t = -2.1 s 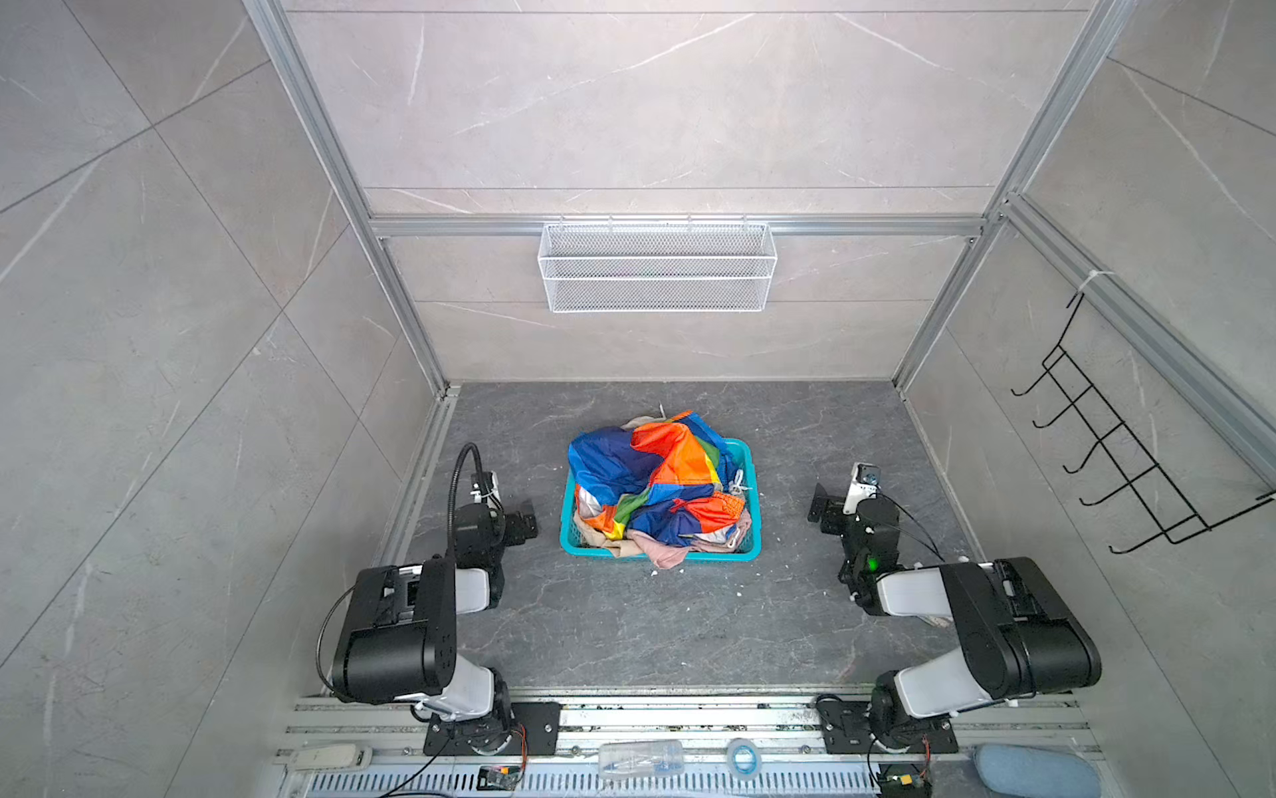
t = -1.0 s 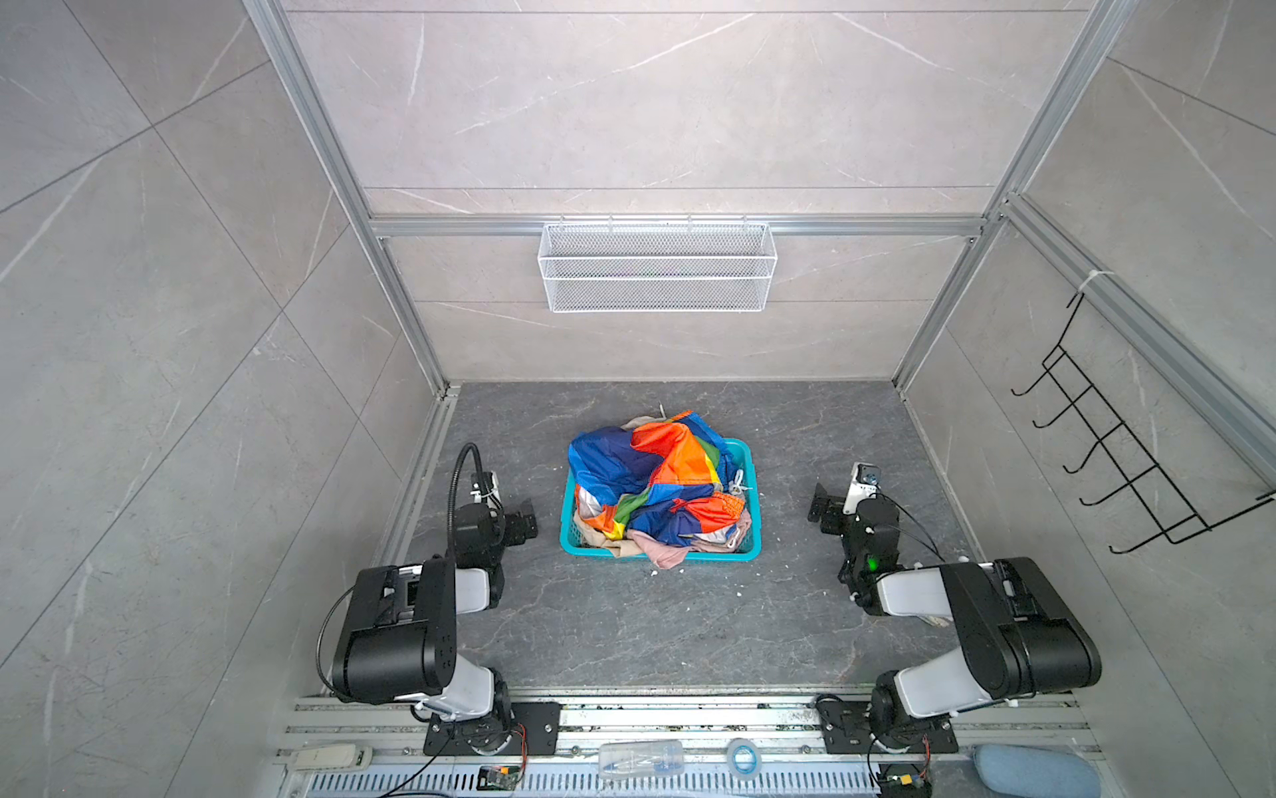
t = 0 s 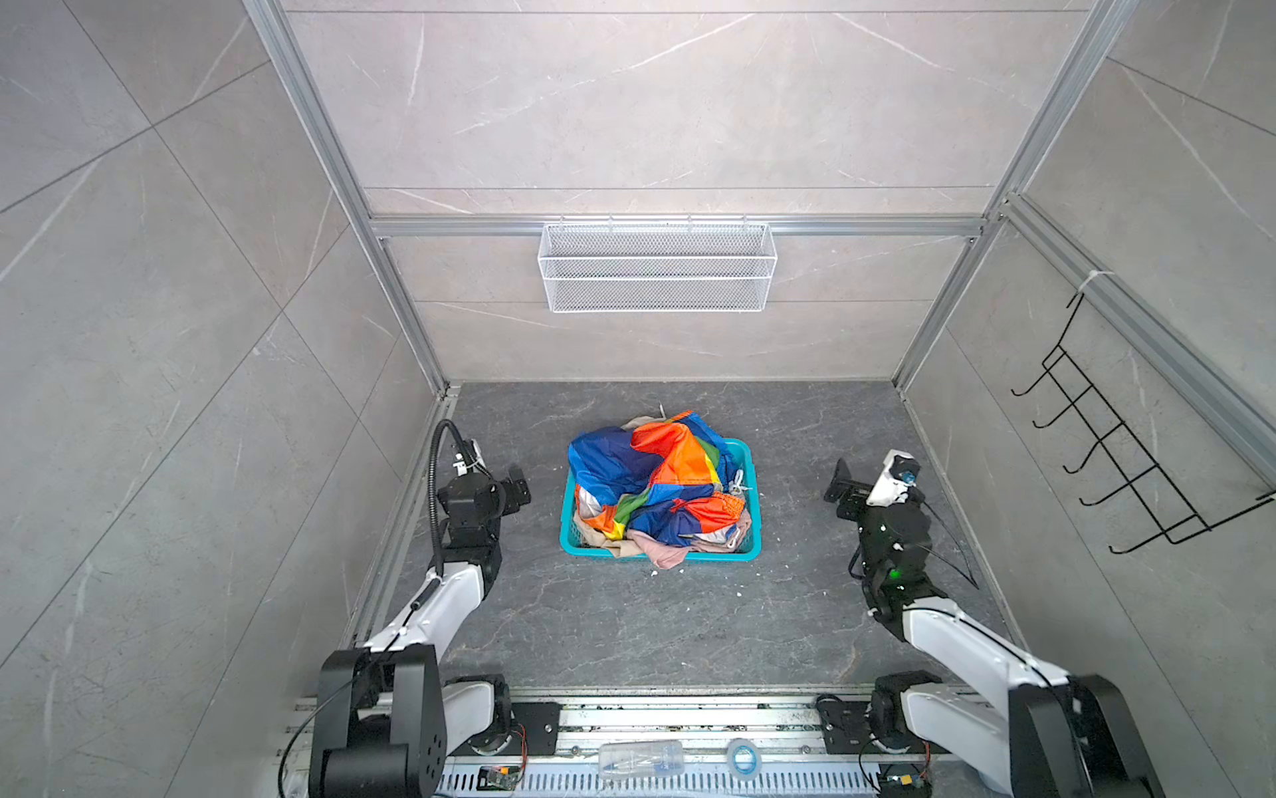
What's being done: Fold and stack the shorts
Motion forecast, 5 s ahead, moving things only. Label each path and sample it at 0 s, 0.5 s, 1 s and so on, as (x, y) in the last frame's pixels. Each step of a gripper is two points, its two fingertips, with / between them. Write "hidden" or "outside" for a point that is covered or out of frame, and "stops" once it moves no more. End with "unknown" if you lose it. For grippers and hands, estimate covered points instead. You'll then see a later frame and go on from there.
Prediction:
rainbow striped shorts: (656, 479) (656, 479) (656, 479) (672, 469) (766, 440) (845, 424) (885, 423) (893, 423) (893, 423) (895, 419) (688, 409)
teal plastic basket: (660, 501) (660, 501) (660, 501) (672, 491) (761, 466) (839, 451) (877, 448) stops
pink shorts: (658, 519) (658, 519) (658, 519) (667, 507) (750, 476) (825, 458) (865, 454) (873, 453) stops
beige shorts: (646, 477) (646, 477) (646, 477) (662, 466) (759, 439) (843, 425) (885, 425) (893, 425) (893, 425) (893, 425) (911, 427)
robot's left gripper: (463, 482)/(514, 467) (521, 458)/(564, 444) (551, 484)/(595, 474) (570, 478)/(616, 474) (593, 466)/(640, 467) (626, 466)/(672, 474) (652, 458)/(698, 472) (694, 414)/(739, 441) (699, 411)/(741, 442) (674, 399)/(716, 427) (527, 401)/(585, 392)
robot's right gripper: (840, 460)/(893, 473) (787, 455)/(830, 465) (726, 492)/(764, 499) (741, 490)/(749, 493) (837, 492)/(843, 499) (914, 512)/(917, 521) (914, 487)/(937, 535) (895, 447)/(930, 489) (873, 465)/(880, 472) (890, 386)/(893, 389) (673, 349)/(677, 348)

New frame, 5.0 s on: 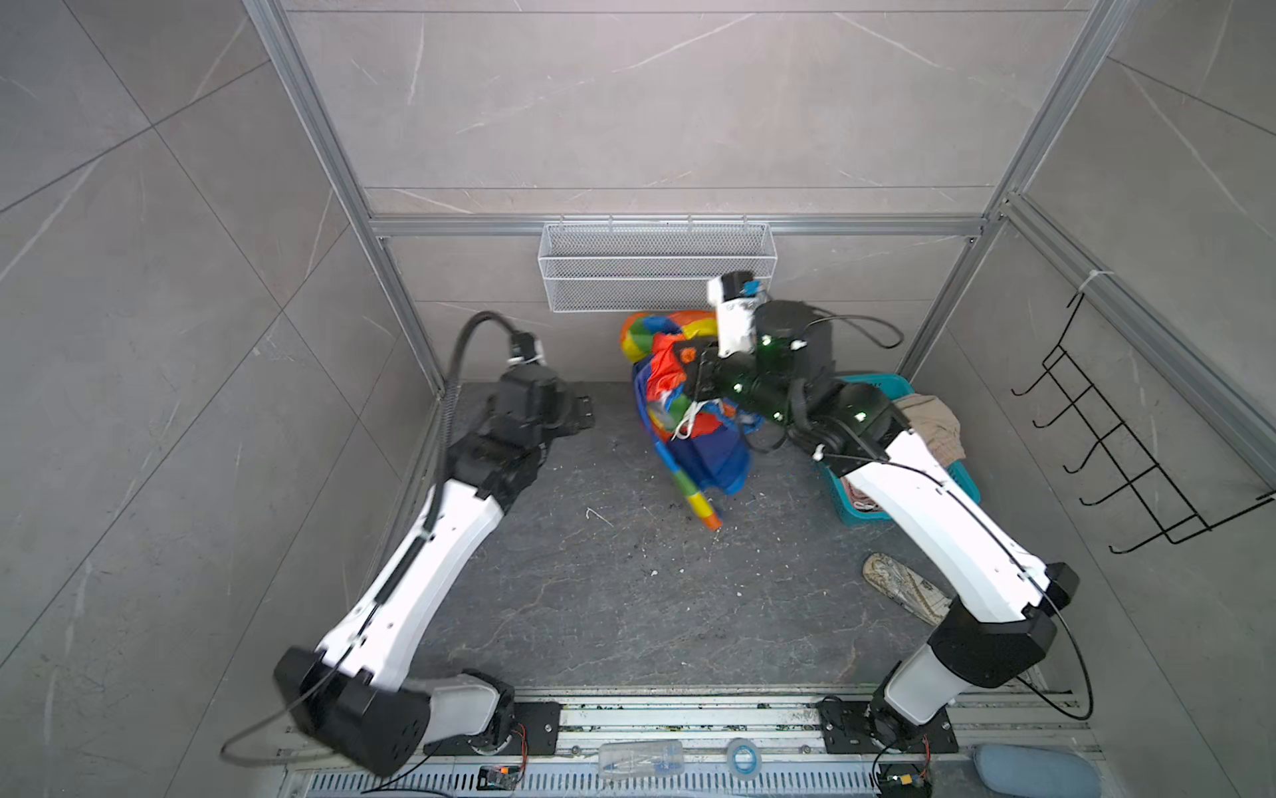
rainbow striped shorts: (688, 409) (660, 441) (633, 474) (625, 486) (658, 482) (646, 478) (646, 475) (673, 467) (683, 458) (662, 476) (656, 478)
robot's left gripper: (527, 401)/(585, 392) (533, 478)/(580, 458) (564, 497)/(604, 474) (567, 486)/(605, 463) (558, 478)/(598, 455) (533, 488)/(579, 465) (548, 474)/(600, 470) (560, 447)/(612, 452) (557, 459)/(608, 463) (567, 469)/(617, 466) (608, 455)/(650, 448)
robot's right gripper: (673, 349)/(677, 348) (674, 485)/(717, 479) (673, 497)/(712, 502) (679, 502)/(681, 503) (703, 460)/(706, 461) (684, 466)/(687, 467) (675, 454)/(678, 454) (700, 426)/(703, 427) (682, 399)/(685, 400) (605, 440)/(619, 434) (634, 440)/(678, 424)

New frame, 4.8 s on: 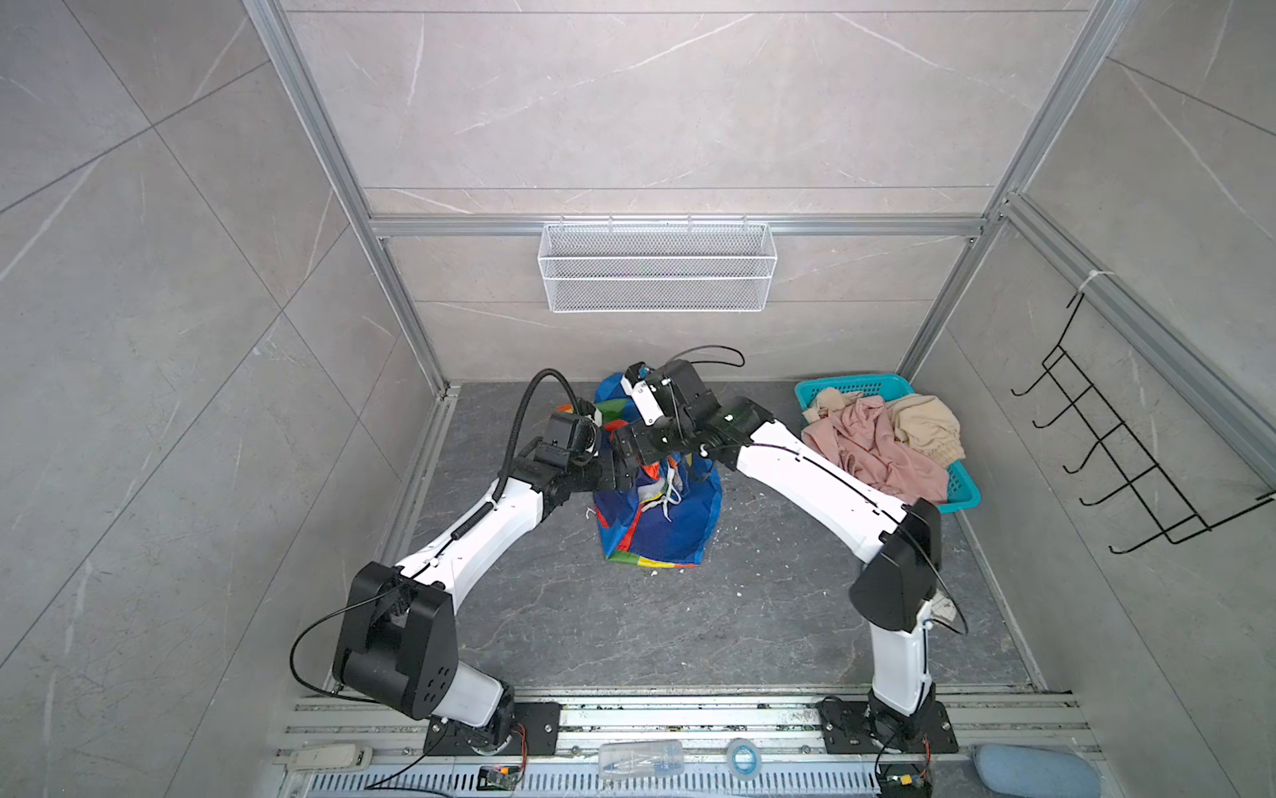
rainbow striped shorts: (656, 479) (655, 478) (654, 477) (635, 479) (610, 481) (586, 483) (575, 484) (576, 482) (585, 478) (617, 459) (703, 412)
robot's left gripper: (589, 469)/(635, 463) (621, 458)/(659, 450) (604, 436)/(639, 425) (596, 400)/(625, 391) (590, 392)/(600, 372) (522, 389)/(561, 374) (493, 432)/(537, 408) (504, 472)/(549, 445) (515, 493)/(557, 466) (545, 460)/(579, 433) (546, 457)/(577, 428)
robot's right gripper: (613, 447)/(654, 427) (645, 441)/(685, 432) (654, 457)/(694, 450) (664, 471)/(669, 471) (643, 451)/(646, 451) (552, 449)/(557, 446) (572, 491)/(608, 466) (607, 477)/(642, 473) (588, 495)/(590, 495) (673, 353)/(675, 353) (562, 412)/(565, 412)

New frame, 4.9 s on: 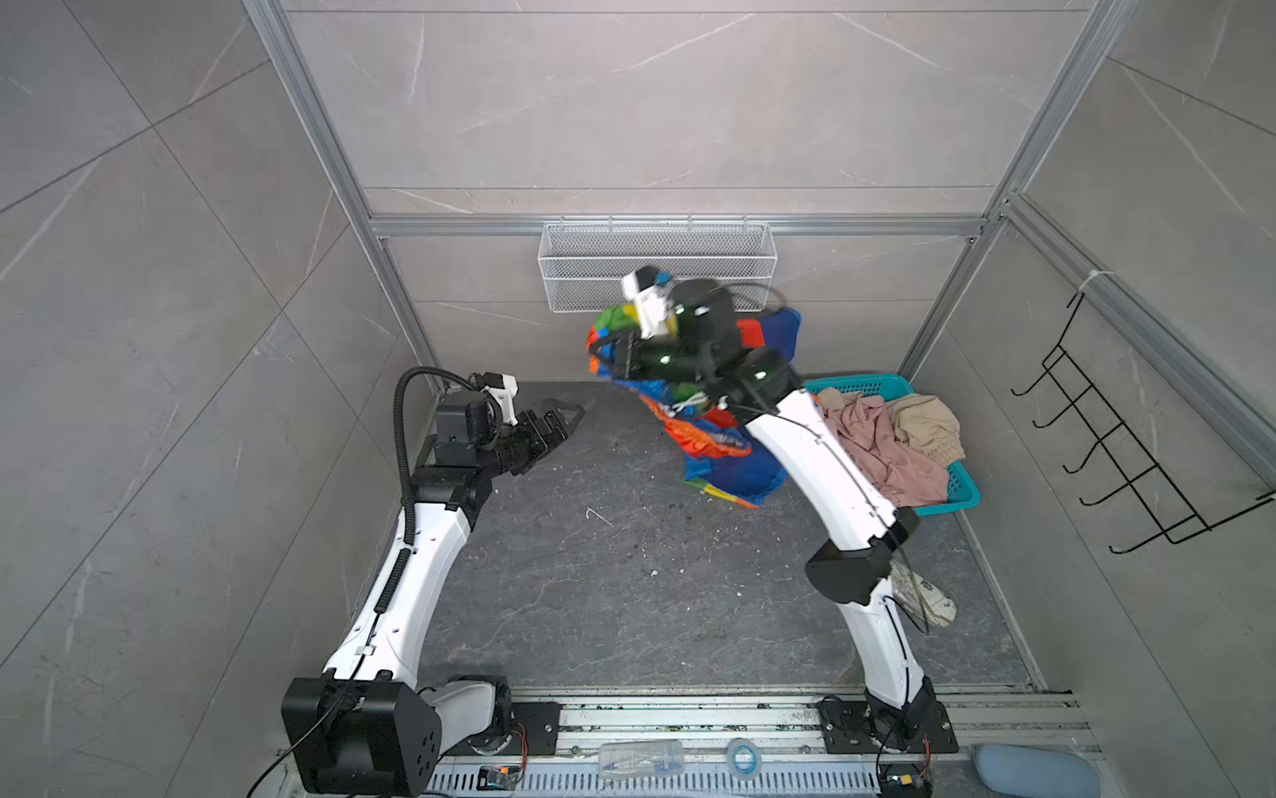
rainbow striped shorts: (710, 399) (685, 448) (670, 467) (666, 462) (663, 457) (659, 453) (660, 452) (668, 448) (671, 446) (656, 449) (675, 436)
robot's left gripper: (552, 438)/(582, 411) (541, 473)/(574, 444) (546, 476)/(579, 447) (558, 488)/(595, 462) (555, 505)/(594, 479) (558, 509)/(598, 485) (550, 493)/(585, 476) (580, 468)/(582, 467) (595, 438)/(598, 437) stops
robot's right gripper: (589, 352)/(592, 352) (575, 478)/(599, 477) (642, 455)/(683, 459) (671, 492)/(713, 495) (662, 492)/(701, 497) (670, 459)/(708, 469) (682, 472)/(720, 480) (696, 492)/(735, 500) (709, 516)/(748, 524) (689, 480)/(726, 491) (713, 465)/(715, 466)

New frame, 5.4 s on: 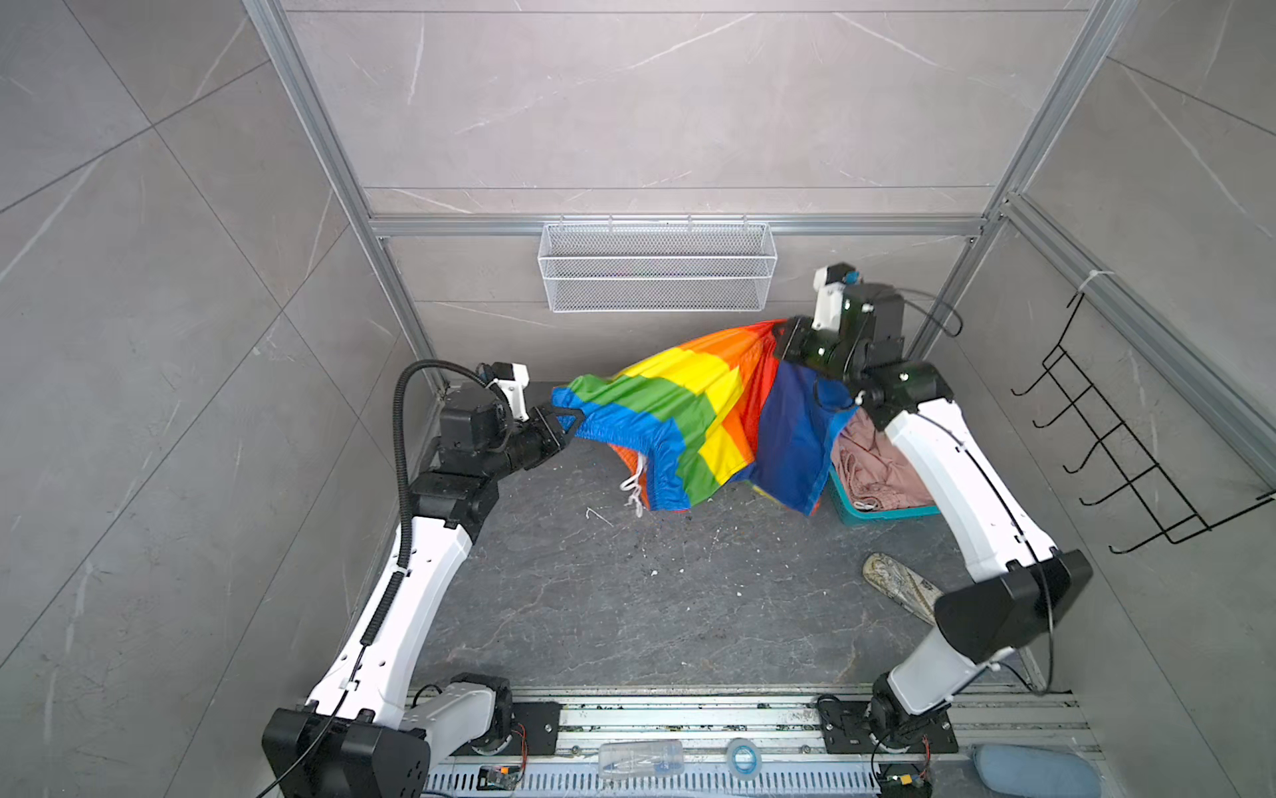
rainbow striped shorts: (716, 415) (686, 452) (676, 475) (665, 475) (658, 475) (657, 475) (650, 479) (639, 481) (651, 445) (671, 410) (660, 460)
robot's left gripper: (578, 415)/(580, 414) (547, 466)/(560, 448) (558, 470)/(590, 438) (598, 554)/(634, 526) (611, 572)/(629, 532) (617, 567)/(623, 548) (577, 547)/(578, 545) (553, 541)/(554, 539) (553, 466)/(554, 464) (539, 384)/(540, 382) (545, 480)/(546, 478)
robot's right gripper: (772, 329)/(774, 330) (725, 418)/(750, 424) (739, 448)/(781, 459) (740, 502)/(780, 515) (739, 505)/(779, 518) (747, 503)/(786, 517) (757, 495)/(795, 511) (761, 532)/(784, 545) (770, 441)/(772, 442) (817, 404)/(819, 405) (800, 481)/(802, 482)

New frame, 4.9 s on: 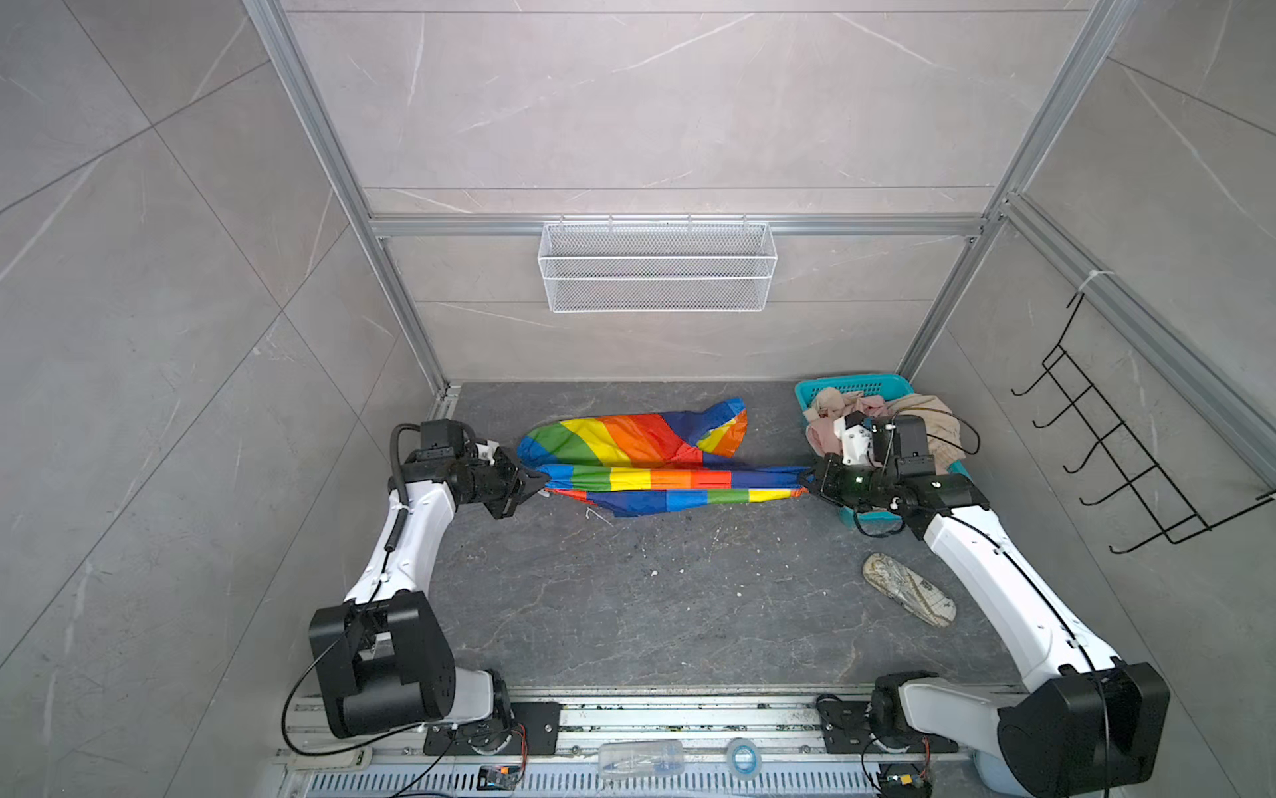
rainbow striped shorts: (656, 461) (673, 459) (714, 439) (659, 491) (643, 495) (635, 500) (655, 497) (667, 491) stops
robot's left gripper: (547, 481)/(547, 479) (541, 465)/(542, 463) (534, 383)/(534, 381) (548, 411)/(548, 408) (544, 392)/(544, 390) (519, 449)/(519, 447) (547, 505)/(547, 503) (554, 477)/(554, 475) (562, 535)/(562, 533) (560, 532)/(561, 530) (543, 530)/(559, 496)
robot's right gripper: (799, 477)/(801, 478) (817, 451)/(819, 452) (950, 277)/(951, 278) (758, 357)/(760, 358) (767, 338)/(768, 339) (731, 506)/(733, 507) (765, 508)/(766, 509) (792, 488)/(794, 489) (784, 543)/(786, 543) (782, 499)/(784, 499) (770, 509)/(799, 521)

